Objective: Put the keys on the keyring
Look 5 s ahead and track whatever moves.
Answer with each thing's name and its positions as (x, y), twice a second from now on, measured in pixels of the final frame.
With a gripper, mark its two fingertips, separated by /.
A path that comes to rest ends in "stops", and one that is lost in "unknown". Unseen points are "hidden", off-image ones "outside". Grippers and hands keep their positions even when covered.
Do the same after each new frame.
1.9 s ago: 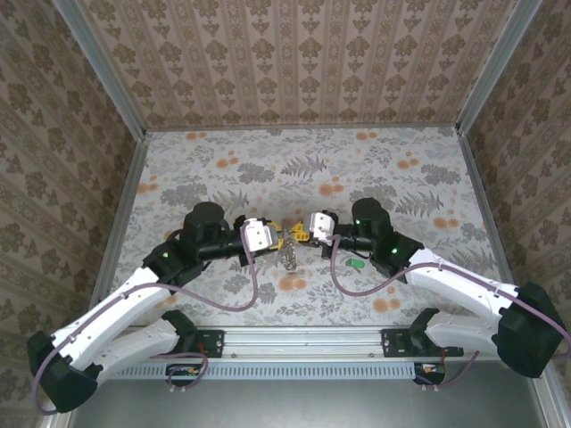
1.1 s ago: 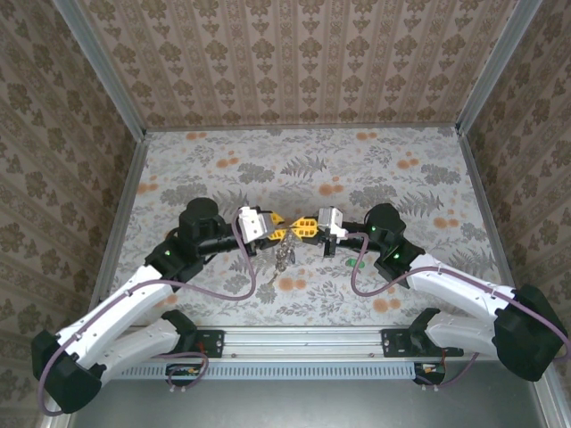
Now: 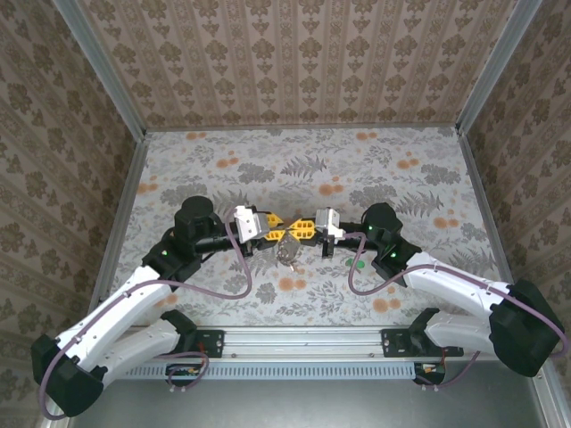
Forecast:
key with yellow tag: (293, 267) (286, 278) (288, 281) (292, 283) (294, 283) (288, 275) (281, 267) (290, 268) (290, 274) stops
robot's left gripper: (283, 224)/(285, 232) (286, 233)/(286, 233) (284, 239)/(284, 239) (286, 238)/(286, 238) (288, 240)/(288, 240) (288, 239)/(288, 239) (284, 231)/(286, 240) (275, 224)/(279, 240) (273, 227)/(278, 242) (275, 226)/(278, 237) (279, 229)/(281, 237)
robot's right gripper: (289, 231)/(289, 230) (289, 233)/(289, 233) (295, 240)/(295, 228) (295, 246)/(295, 236) (295, 241)/(295, 232) (291, 238)/(291, 238) (289, 233)/(289, 232) stops

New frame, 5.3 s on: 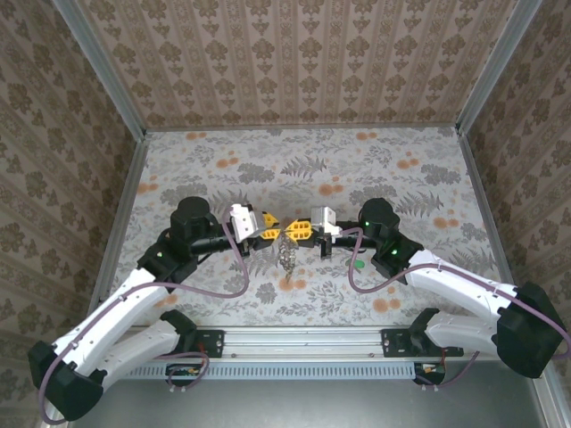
key with yellow tag: (288, 277) (285, 280) (286, 275) (286, 276) (286, 278) (285, 279) (290, 278) (285, 276) (282, 279) (281, 274) (279, 268)
robot's left gripper: (278, 224)/(281, 231) (281, 228)/(283, 241) (283, 229)/(284, 237) (269, 229)/(272, 244) (275, 223)/(278, 237) (280, 227)/(282, 240) (284, 231)/(285, 239) (281, 235)/(281, 244) (283, 235)/(283, 239) (284, 235)/(284, 236) (286, 226)/(286, 230)

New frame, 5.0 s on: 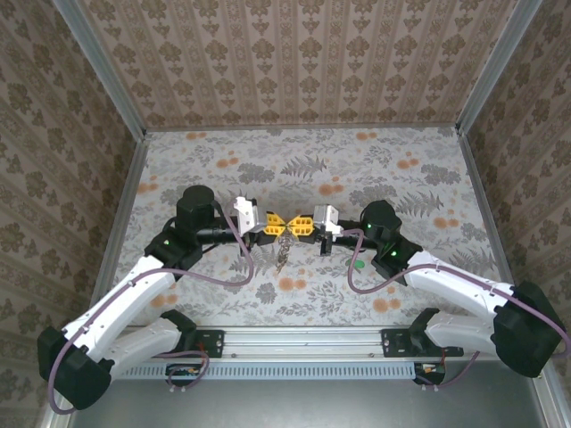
metal disc keyring: (285, 243) (284, 247) (285, 252) (289, 255) (288, 252) (289, 247) (291, 243) (290, 243) (289, 243) (290, 246) (295, 254)
key with yellow tag: (279, 268) (280, 271) (284, 275) (292, 283) (288, 278) (287, 273) (291, 269) (292, 268) (293, 268) (290, 272) (293, 281)
robot's left gripper: (286, 226)/(286, 230) (284, 232)/(284, 232) (284, 237)/(284, 237) (285, 239)/(285, 239) (285, 240)/(285, 241) (282, 228)/(284, 238) (278, 218)/(282, 232) (277, 216)/(280, 229) (283, 219)/(286, 229) (286, 227)/(286, 227) (293, 237)/(293, 237)
robot's right gripper: (287, 228)/(287, 227) (288, 236)/(289, 228) (291, 241)/(292, 232) (291, 240)/(291, 234) (290, 238)/(290, 237) (292, 225)/(292, 224) (292, 222)/(292, 221) (291, 223)/(291, 222) (291, 223)/(291, 222) (292, 227)/(292, 226) (297, 239)/(297, 235)

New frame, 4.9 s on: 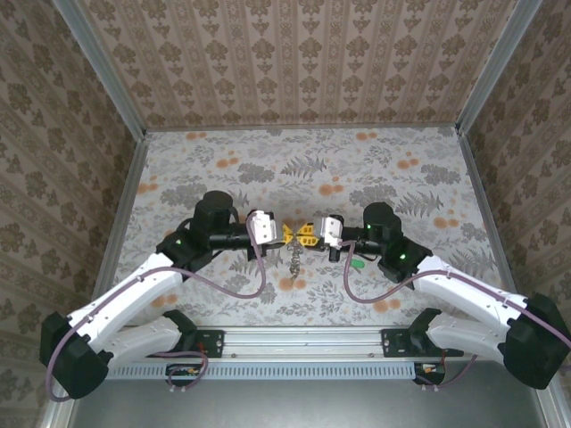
metal disc keyring: (295, 254) (296, 255) (296, 256) (296, 256) (297, 257) (297, 257) (299, 254) (316, 235) (334, 216) (369, 194) (395, 177)
key with yellow tag: (293, 281) (296, 279) (297, 280) (296, 282) (295, 284) (295, 281) (296, 282) (307, 262) (317, 241) (352, 218) (369, 196)
robot's left gripper: (292, 236)/(292, 236) (294, 239)/(294, 239) (293, 239)/(293, 239) (294, 240)/(294, 240) (293, 241)/(293, 241) (294, 242)/(294, 242) (294, 228)/(295, 241) (297, 218)/(299, 234) (298, 211)/(302, 227) (303, 218)/(312, 238) (349, 249)/(351, 270)
robot's right gripper: (297, 237)/(297, 234) (298, 240)/(298, 239) (296, 240)/(297, 239) (296, 242)/(297, 236) (299, 242)/(299, 236) (298, 244)/(298, 240) (304, 237)/(304, 236) (319, 228)/(319, 227) (322, 219)/(322, 218) (381, 180)/(381, 180) (412, 162)/(413, 162)

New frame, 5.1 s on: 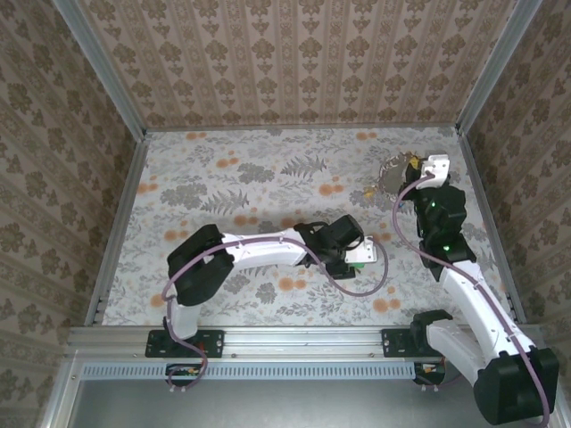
metal disc keyring: (398, 174) (410, 172) stops
key with yellow tag: (369, 192) (397, 190) (401, 189) (386, 187) (398, 188) (387, 187) (385, 185) (388, 188) stops
robot's left gripper: (348, 250)/(351, 270) (345, 253)/(347, 273) (347, 257)/(347, 266) (344, 257)/(345, 263) (346, 258)/(346, 265) (345, 259)/(345, 261) (344, 258)/(344, 258) (345, 254)/(346, 260) (346, 259)/(346, 264) (348, 258)/(348, 264) (346, 258)/(346, 259)
robot's right gripper: (415, 159)/(416, 159) (420, 155)/(420, 155) (424, 154)/(424, 154) stops

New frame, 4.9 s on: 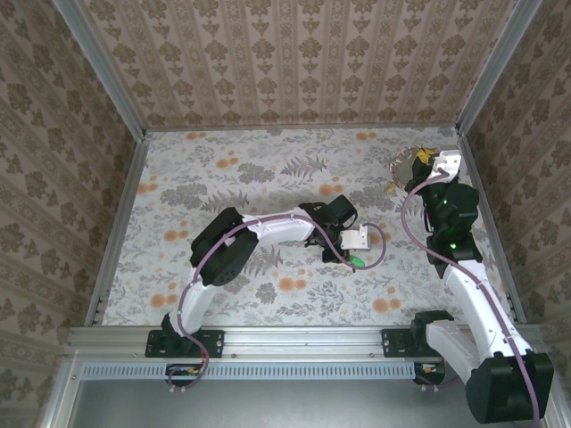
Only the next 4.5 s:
metal disc keyring: (410, 169) (408, 173) (374, 182) (314, 224) (294, 256) stops
key with green tag: (356, 262) (353, 265) (319, 235) (274, 231) (268, 237) (279, 239) (283, 242) stops
key with yellow tag: (390, 188) (389, 192) (360, 204) (303, 250) (296, 286) (293, 288) (287, 279) (291, 279) (293, 281) (294, 283)
robot's left gripper: (346, 257)/(346, 259) (343, 263)/(343, 263) (318, 232)/(318, 232) (265, 224)/(265, 224) (266, 232)/(267, 232) (278, 238)/(278, 238) stops
robot's right gripper: (422, 151)/(423, 151) (419, 156)/(419, 156) (380, 165)/(381, 165) (315, 211)/(315, 210) (294, 241)/(294, 241) stops

